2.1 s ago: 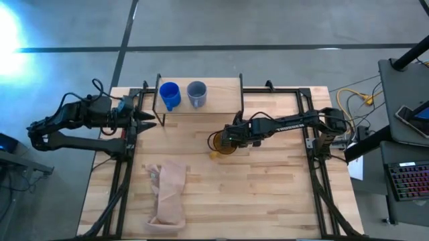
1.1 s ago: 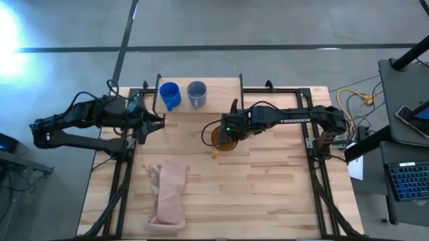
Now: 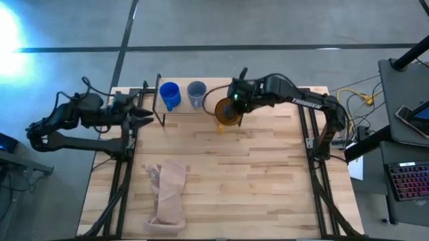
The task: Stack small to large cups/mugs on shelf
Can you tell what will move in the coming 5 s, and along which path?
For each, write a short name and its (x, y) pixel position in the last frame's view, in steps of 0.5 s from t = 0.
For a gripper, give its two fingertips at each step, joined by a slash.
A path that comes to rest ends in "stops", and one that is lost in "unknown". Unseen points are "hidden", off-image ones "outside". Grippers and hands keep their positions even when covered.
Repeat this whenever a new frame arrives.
amber glass mug: (227, 114) (227, 100) (227, 92) (227, 93) (226, 94) (224, 93) stops
robot's left gripper: (158, 115)/(159, 120) (158, 115)/(159, 120) (160, 116)/(161, 121) (160, 114)/(161, 118) (162, 116)/(163, 120) (161, 115)/(163, 120) (161, 116)/(163, 120) (160, 108)/(161, 112) (149, 119)/(147, 125) (145, 127)/(141, 133) (158, 138)/(154, 144)
robot's right gripper: (235, 109)/(235, 109) (235, 92)/(236, 91) (232, 84)/(232, 84) (231, 87)/(231, 86) (230, 88)/(230, 88) (227, 86)/(229, 85) (228, 83)/(231, 81) (219, 72)/(220, 69) (220, 106)/(222, 103) (206, 137)/(206, 135) (240, 131)/(239, 129)

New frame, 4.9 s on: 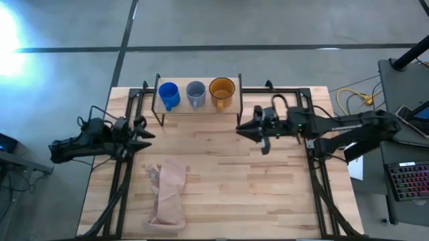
robot's left gripper: (157, 138)/(153, 144) (162, 143)/(160, 148) (165, 139)/(164, 144) (170, 140)/(168, 145) (171, 141)/(170, 145) stops
robot's right gripper: (235, 132)/(234, 129) (250, 134)/(250, 131) (261, 136)/(260, 134) (261, 139)/(260, 137) (264, 147)/(263, 145) (260, 151)/(259, 148) stops

